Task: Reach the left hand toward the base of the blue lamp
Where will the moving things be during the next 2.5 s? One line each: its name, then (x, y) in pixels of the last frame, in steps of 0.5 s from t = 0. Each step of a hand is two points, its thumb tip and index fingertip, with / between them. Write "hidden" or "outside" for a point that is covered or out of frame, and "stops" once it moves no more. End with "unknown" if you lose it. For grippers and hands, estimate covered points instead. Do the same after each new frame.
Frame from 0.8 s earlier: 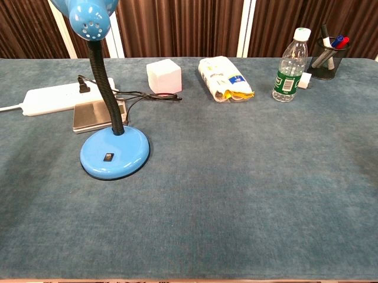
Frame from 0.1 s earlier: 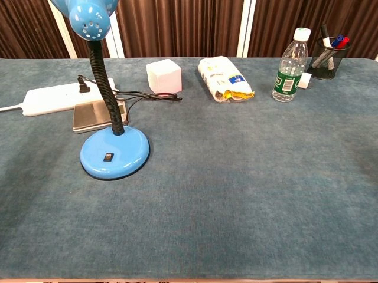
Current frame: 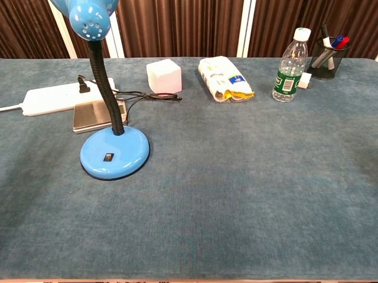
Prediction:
left robot hand: outside outside (43, 162)/(79, 123) (73, 179)/(105, 146) (77, 186)/(109, 154) (78, 187)/(111, 157)

